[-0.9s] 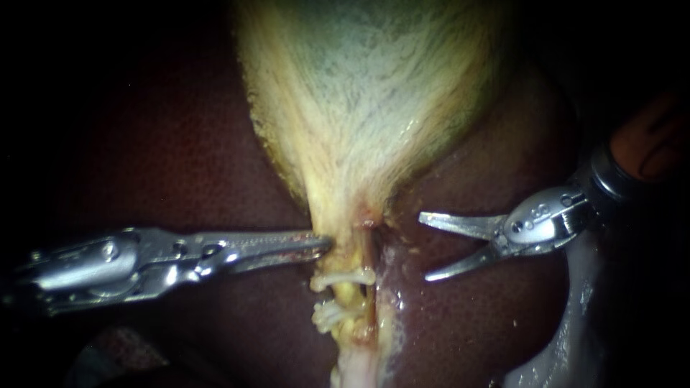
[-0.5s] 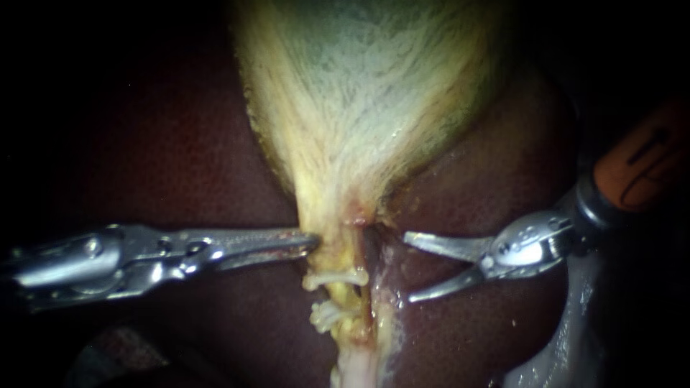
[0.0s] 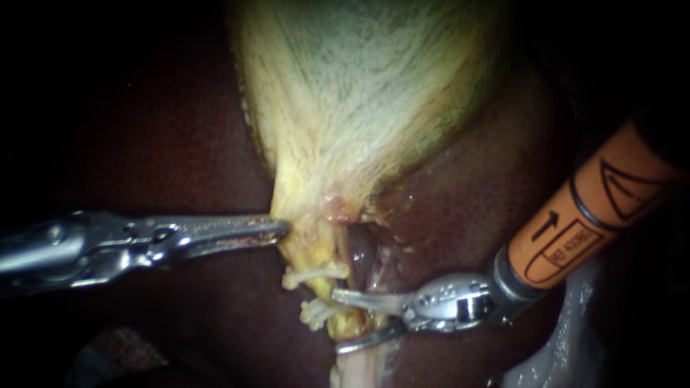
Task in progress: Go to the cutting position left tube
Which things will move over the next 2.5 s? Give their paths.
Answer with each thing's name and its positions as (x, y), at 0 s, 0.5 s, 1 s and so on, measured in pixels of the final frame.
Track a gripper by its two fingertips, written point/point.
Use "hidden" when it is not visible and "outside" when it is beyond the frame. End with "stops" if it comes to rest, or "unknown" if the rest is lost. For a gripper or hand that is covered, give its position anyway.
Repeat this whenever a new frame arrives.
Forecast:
right gripper: (333, 293)/(336, 349) (331, 286)/(334, 338) (327, 282)/(325, 332) (325, 282)/(312, 332) (324, 286)/(298, 334) (323, 289)/(284, 337)

